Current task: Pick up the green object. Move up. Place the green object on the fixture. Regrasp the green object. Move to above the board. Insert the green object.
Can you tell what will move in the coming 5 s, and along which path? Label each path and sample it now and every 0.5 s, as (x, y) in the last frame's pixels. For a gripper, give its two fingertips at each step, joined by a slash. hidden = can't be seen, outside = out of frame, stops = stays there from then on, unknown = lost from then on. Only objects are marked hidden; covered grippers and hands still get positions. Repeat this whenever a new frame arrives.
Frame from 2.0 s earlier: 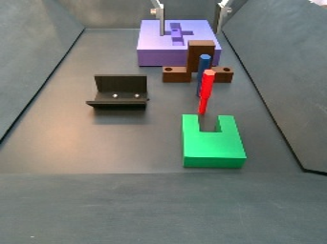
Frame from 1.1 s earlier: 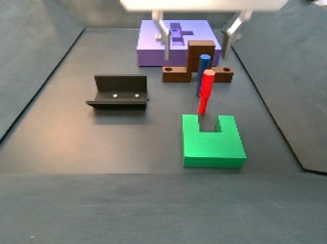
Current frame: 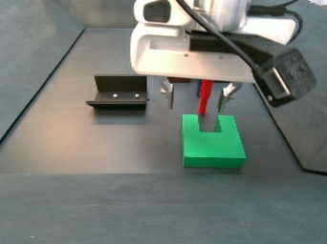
green U-shaped block: (212, 141) (212, 141) (212, 141) (212, 141) (211, 141) (207, 142) (207, 140) (206, 141) (201, 134) (191, 112) (172, 86)
gripper: (170, 105)/(216, 110) (168, 113)/(212, 116) (165, 116)/(206, 119) (161, 121)/(202, 124) (163, 122)/(203, 125) (175, 124)/(193, 125) (174, 121)/(192, 122) (174, 122)/(192, 123) (172, 113)/(191, 115) (167, 97)/(187, 100) (139, 60)/(160, 62)

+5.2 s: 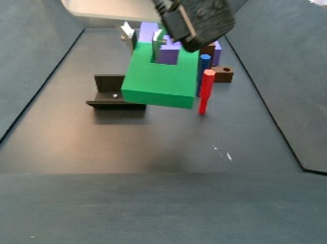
green U-shaped block: (162, 75) (146, 70) (136, 50) (134, 47) (126, 48) (119, 59) (117, 72) (118, 80) stops
gripper: (132, 53)/(153, 56) (119, 46)/(140, 50) (108, 26)/(130, 30) (106, 24)/(127, 25) (98, 25)/(117, 26) (91, 36)/(109, 38) (92, 53)/(109, 54) (93, 61)/(110, 62) (80, 55)/(118, 59) (66, 38)/(107, 44) (64, 37)/(104, 44)

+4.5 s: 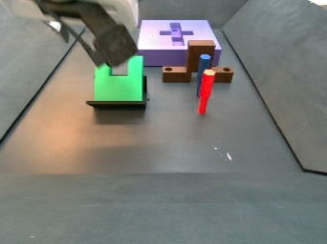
gripper: (66, 38)/(107, 44) (64, 37)/(104, 44) (64, 36)/(103, 40) (63, 33)/(103, 33) (63, 27)/(105, 21) (65, 28)/(107, 23) (66, 42)/(107, 40) (66, 54)/(106, 53) (74, 62)/(113, 61) (79, 70)/(117, 68) (81, 73)/(118, 72)

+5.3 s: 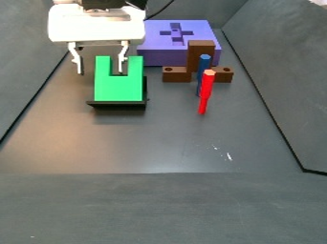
green U-shaped block: (119, 80) (118, 78) (118, 78) (116, 78) (110, 55) (101, 9) hidden hidden hidden hidden hidden
gripper: (81, 74)/(118, 72) (92, 73)/(109, 72) (93, 73)/(110, 72) (91, 72)/(108, 71) (82, 47)/(100, 46) outside outside outside outside outside outside

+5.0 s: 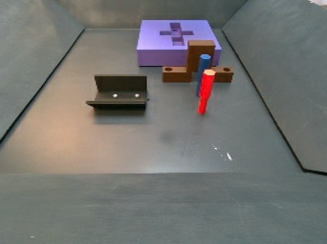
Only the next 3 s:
green U-shaped block: hidden hidden (167, 1) (173, 7) (176, 14) (178, 19) (179, 21)
gripper: outside outside outside outside (157, 5)/(169, 6) (159, 12)/(171, 12) (159, 14)/(172, 14)

